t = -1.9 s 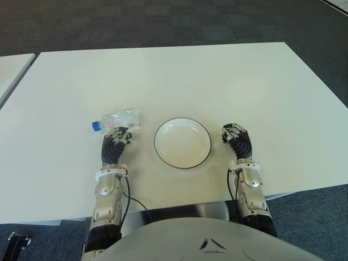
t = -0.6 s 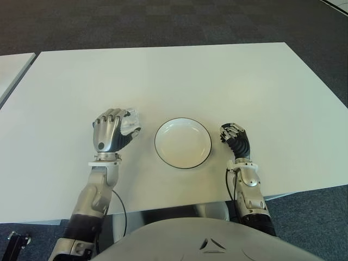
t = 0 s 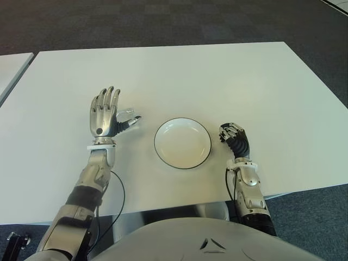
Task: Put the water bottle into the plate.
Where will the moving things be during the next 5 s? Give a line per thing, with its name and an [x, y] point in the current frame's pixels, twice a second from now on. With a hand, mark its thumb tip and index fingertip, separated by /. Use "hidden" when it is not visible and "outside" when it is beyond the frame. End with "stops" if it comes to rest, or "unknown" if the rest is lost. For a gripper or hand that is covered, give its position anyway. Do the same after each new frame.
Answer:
clear water bottle with blue cap: [117, 121] [117, 119] [118, 117] [118, 116] [118, 115] [118, 114] stops
left robot hand: [140, 117]/[119, 90] [140, 117]/[121, 97] [140, 115]/[122, 96] [140, 115]/[123, 96] [139, 115]/[123, 97] [139, 115]/[123, 96] [137, 115]/[121, 99] [136, 116]/[121, 102] stops

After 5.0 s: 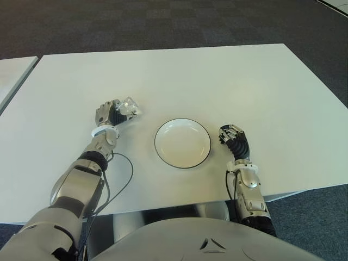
clear water bottle with blue cap: [120, 112] [119, 112] [127, 113] [138, 103] [150, 101] [161, 113] [171, 128] [178, 138] [180, 138] stops
left robot hand: [135, 115]/[120, 101] [137, 114]/[119, 101] [145, 117]/[127, 102] [156, 109]/[139, 89] [169, 110]/[154, 85] [178, 124]/[167, 98] [186, 140]/[179, 115] [191, 152]/[189, 126] [192, 152]/[191, 126] [193, 152]/[194, 125] [195, 153]/[200, 123]

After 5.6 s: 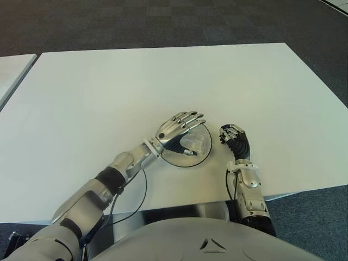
left robot hand: [197, 154]/[206, 121] [196, 156]/[204, 122] [196, 156]/[203, 122] [196, 156]/[200, 120] [190, 147]/[188, 110] [173, 135]/[167, 101] [155, 131]/[147, 102] [143, 127]/[133, 104] [138, 126]/[116, 112] [132, 129]/[119, 121] [130, 125]/[120, 122]

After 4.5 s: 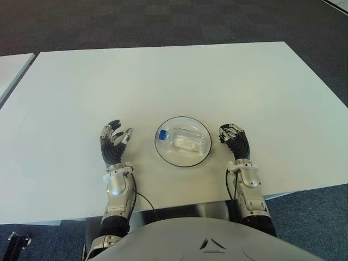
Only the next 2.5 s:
left robot hand: [132, 129]/[119, 121] [130, 125]/[120, 122] [130, 125]/[122, 122] [134, 126]/[126, 122] [136, 128]/[129, 124] [139, 130]/[131, 125]

